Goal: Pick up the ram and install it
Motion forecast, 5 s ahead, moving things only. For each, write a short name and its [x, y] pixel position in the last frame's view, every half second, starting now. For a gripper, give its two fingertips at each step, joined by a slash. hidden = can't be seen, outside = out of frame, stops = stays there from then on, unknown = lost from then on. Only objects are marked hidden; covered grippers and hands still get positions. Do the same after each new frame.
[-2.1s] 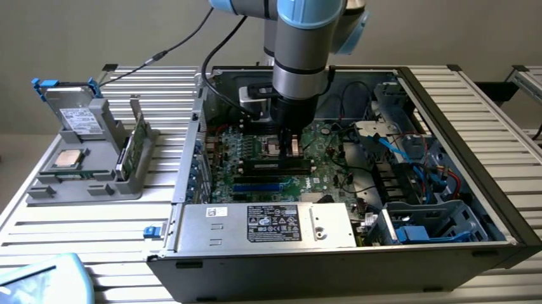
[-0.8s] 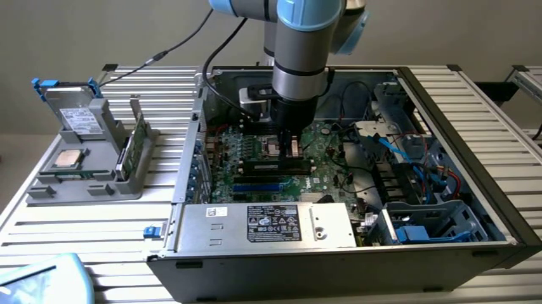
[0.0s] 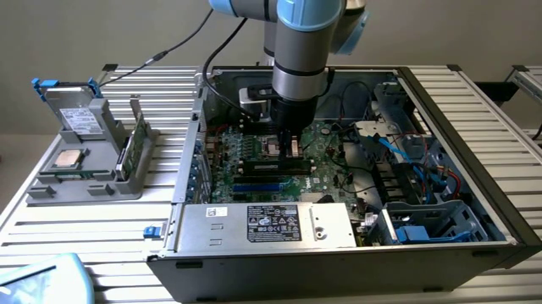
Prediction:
gripper: [283, 165]/[284, 167] [282, 161]/[285, 171] [282, 157]/[285, 170] [281, 153]/[284, 167] [281, 153]/[284, 166] [282, 157]/[283, 161] [282, 159]/[282, 159] [282, 159]/[282, 159] [282, 159]/[282, 159] [283, 159]/[283, 159] [291, 159]/[291, 159]

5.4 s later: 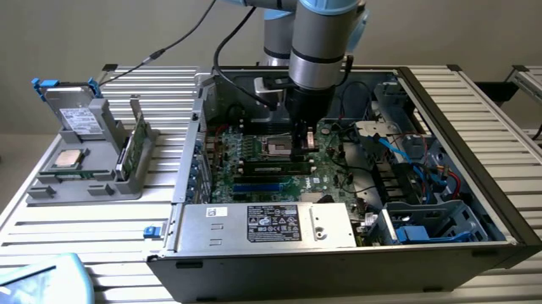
gripper: [296, 159]/[296, 159] [296, 161]/[296, 161] [296, 163]/[296, 163] [296, 163]/[296, 163] [295, 160]/[295, 160] [291, 159]/[291, 159] [284, 159]/[284, 160] [279, 160]/[279, 160] stops

